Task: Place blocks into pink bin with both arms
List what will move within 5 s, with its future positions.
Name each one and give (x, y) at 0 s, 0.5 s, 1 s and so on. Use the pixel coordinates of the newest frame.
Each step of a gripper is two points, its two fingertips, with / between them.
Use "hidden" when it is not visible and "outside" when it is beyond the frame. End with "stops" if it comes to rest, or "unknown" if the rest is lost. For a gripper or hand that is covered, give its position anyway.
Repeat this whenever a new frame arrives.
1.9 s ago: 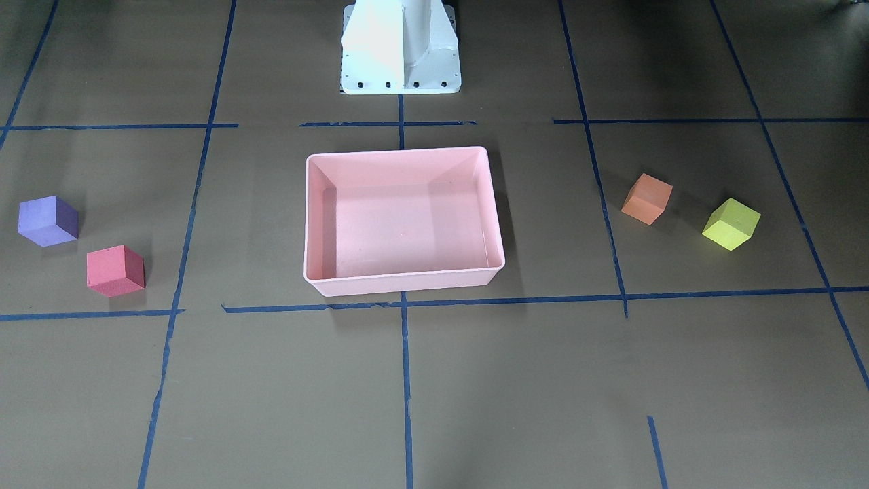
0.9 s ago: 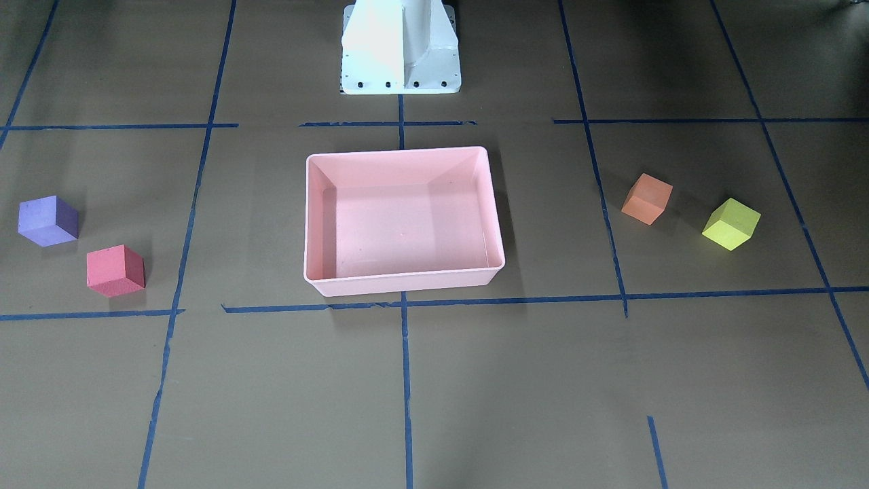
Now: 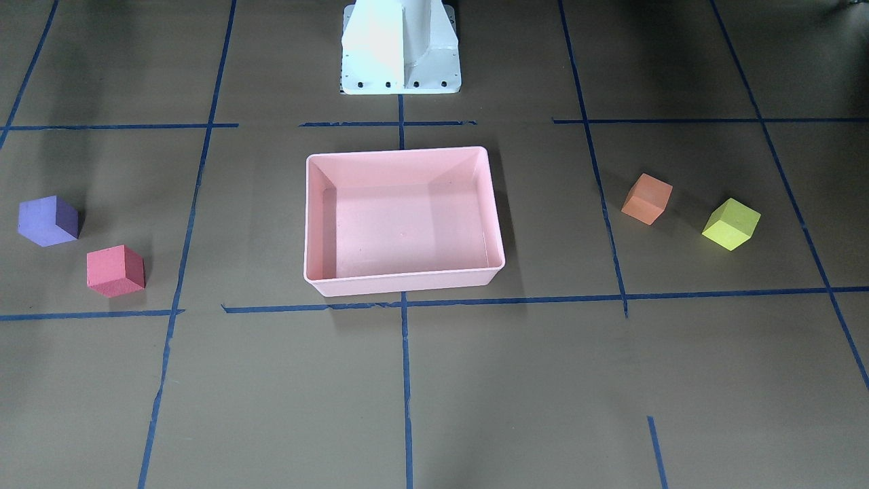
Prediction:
purple block: (49, 220) (49, 220) (51, 218) (56, 210) (62, 202) (106, 187) (261, 175) (356, 194) (368, 203) (380, 212) (387, 217)
robot's left gripper: outside outside outside outside outside outside/(863, 120) (841, 160)/(799, 148) (759, 190)/(715, 171) (698, 210)/(654, 187) (667, 210)/(625, 191) (657, 207)/(616, 190)
robot's right gripper: outside (39, 201)/outside (62, 208)/(8, 221) (68, 215)/(18, 227) (71, 212)/(36, 222) (131, 170)/(96, 179) (293, 165)/(262, 171) (373, 194)/(342, 196) (388, 192)/(346, 196) (367, 176)/(320, 182) (357, 178)/(309, 183)

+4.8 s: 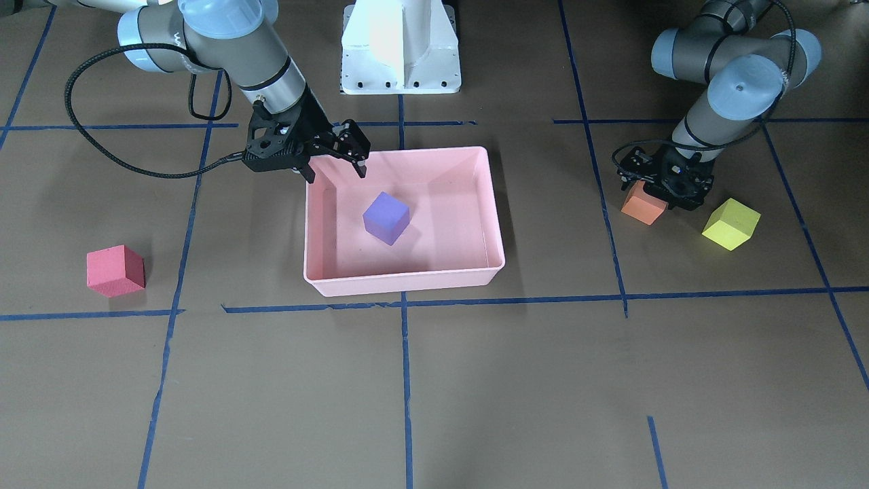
red block: (115, 270) (115, 270) (115, 270) (115, 270) (115, 270) (115, 270) (115, 270) (116, 271) (118, 272) (166, 242) (230, 204)
orange block: (646, 198) (645, 198) (630, 195) (605, 191) (499, 175) (469, 180) (457, 188) (451, 193) stops
robot's left gripper: (659, 208)/(617, 190) (655, 208)/(617, 192) (632, 204)/(604, 194) (560, 187)/(530, 180) (489, 175)/(457, 171) (462, 180)/(430, 176) (468, 178)/(421, 173) (467, 173)/(419, 166) (479, 159)/(428, 147) (549, 163)/(496, 150) (660, 189)/(607, 176)
robot's right gripper: (361, 175)/(314, 180) (327, 191)/(279, 194) (226, 210)/(174, 215) (158, 242)/(101, 248) (126, 257)/(66, 271) (119, 258)/(60, 279) (127, 257)/(70, 277) (134, 261)/(80, 280) (135, 270)/(97, 282) (153, 258)/(118, 268) (246, 206)/(212, 214)

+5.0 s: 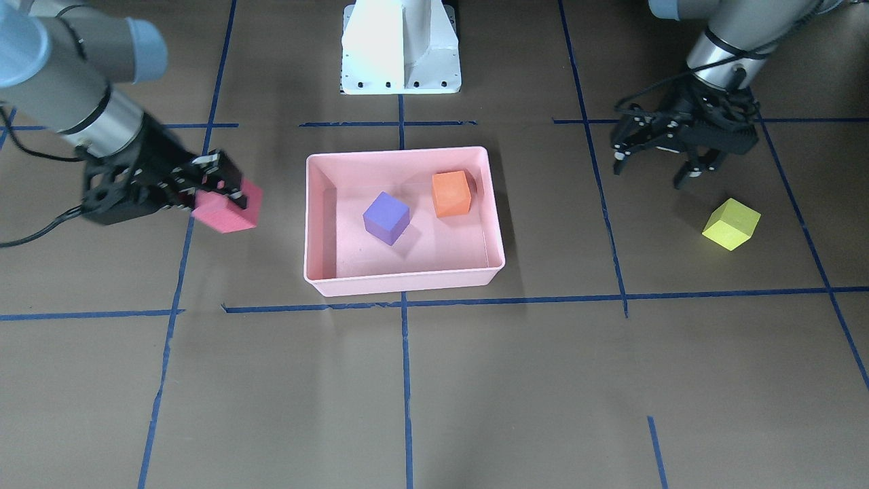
red block: (227, 205) (296, 184) (346, 174) (345, 192) (345, 206) stops
yellow block: (730, 224) (730, 224) (730, 224) (730, 224) (730, 224) (730, 224) (725, 222) (685, 219) (638, 215) (579, 217) (515, 221)
robot's left gripper: (657, 188)/(603, 175) (708, 213)/(660, 197) (735, 227)/(691, 210) (755, 223)/(711, 205) (753, 230)/(708, 210) (751, 234)/(707, 214) (733, 231)/(693, 211) (714, 232)/(684, 216) (648, 229)/(621, 216) (521, 199)/(492, 187) (460, 198)/(430, 188)
robot's right gripper: (239, 209)/(205, 217) (349, 172)/(317, 177) (361, 171)/(331, 175) (367, 165)/(320, 173) (366, 158)/(318, 168) (298, 150)/(249, 159) (249, 157)/(200, 165) (238, 160)/(188, 167) (192, 157)/(140, 165) (151, 155)/(97, 163) (110, 150)/(55, 158)

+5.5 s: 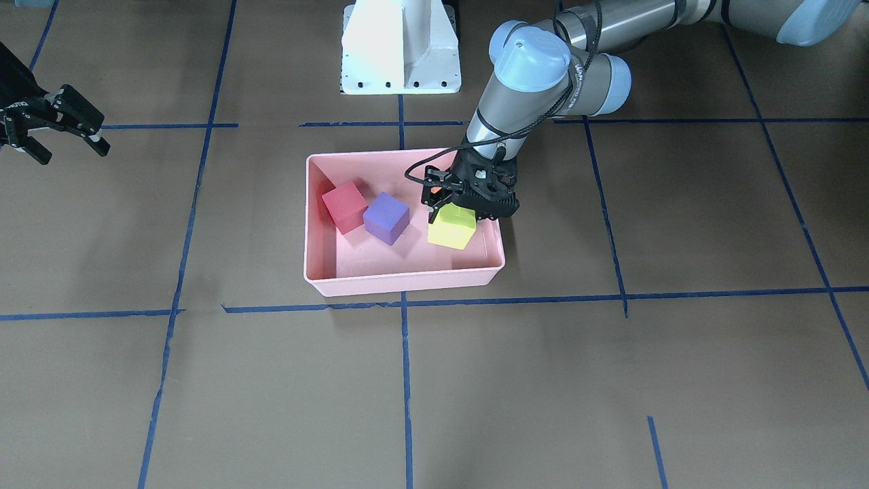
yellow block: (452, 224) (453, 235) (454, 245) (455, 253) stops
robot's left gripper: (458, 228)/(427, 221) (470, 229)/(422, 216) (501, 203)/(452, 187) (636, 170)/(585, 151) (811, 153)/(757, 133) outside outside outside outside outside outside
robot's right gripper: (104, 152)/(49, 160) (103, 158)/(48, 164) (100, 165)/(45, 172) (25, 167)/outside outside outside outside outside stops

